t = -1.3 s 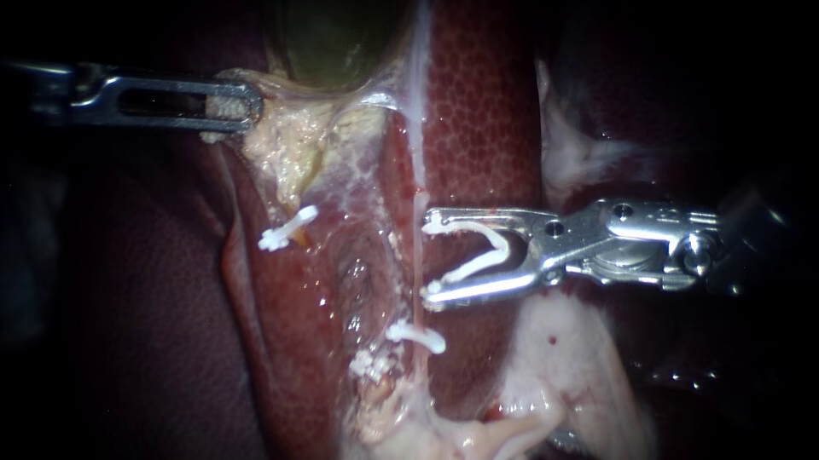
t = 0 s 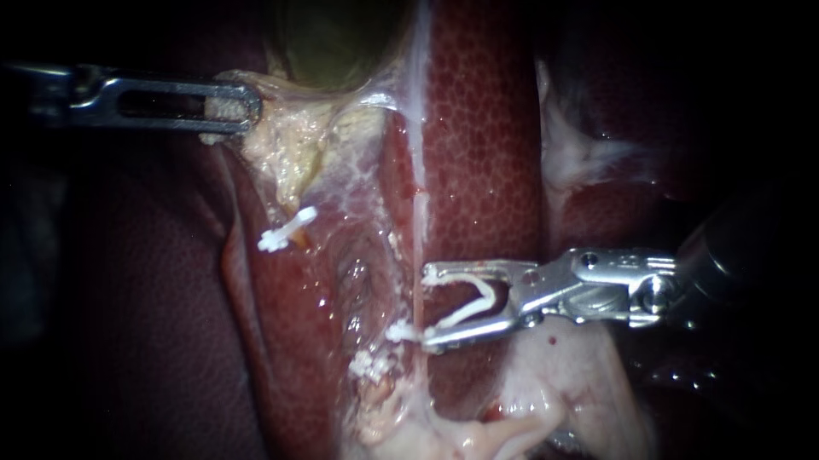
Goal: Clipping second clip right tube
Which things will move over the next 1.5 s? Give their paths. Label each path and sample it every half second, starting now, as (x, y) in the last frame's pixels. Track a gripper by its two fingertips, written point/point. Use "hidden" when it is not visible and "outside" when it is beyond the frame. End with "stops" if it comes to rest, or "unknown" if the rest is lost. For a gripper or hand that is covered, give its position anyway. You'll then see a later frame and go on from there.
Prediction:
white surgical clip: (459, 302) (456, 308) (436, 315) (417, 320)
right gripper: (422, 270)/(422, 346) (422, 279)/(421, 349) (403, 289)/(400, 351) (385, 298)/(380, 352)

